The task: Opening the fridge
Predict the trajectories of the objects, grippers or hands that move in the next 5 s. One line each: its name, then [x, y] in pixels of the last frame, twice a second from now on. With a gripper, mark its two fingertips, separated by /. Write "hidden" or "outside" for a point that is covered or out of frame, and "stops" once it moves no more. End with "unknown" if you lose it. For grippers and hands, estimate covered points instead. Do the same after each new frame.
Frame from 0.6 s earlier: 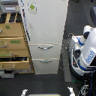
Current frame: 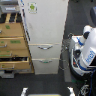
left gripper: [25, 88]/[28, 88] [27, 81]/[31, 84] [28, 75]/[35, 81] [30, 65]/[38, 70] [29, 53]/[38, 56] [27, 42]/[36, 45] [24, 34]/[33, 36] [22, 29]/[30, 30] [23, 25]/[31, 25] [24, 24]/[31, 24] [24, 24]/[30, 24]

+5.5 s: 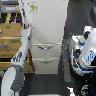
white fridge door: [44, 20] [44, 20] [44, 21] [43, 24] [45, 28] [51, 32] [57, 36] [69, 36] [80, 35] [85, 30] [84, 32]
left gripper: [24, 24]/[29, 24] [24, 24]/[28, 24] [25, 26]/[27, 26] [24, 36]/[27, 37] [20, 52]/[22, 53] [12, 66]/[14, 67] [17, 57]/[23, 59] [39, 44]/[47, 49] [74, 44]/[81, 53] [92, 60]/[94, 73] [69, 62]/[78, 75]

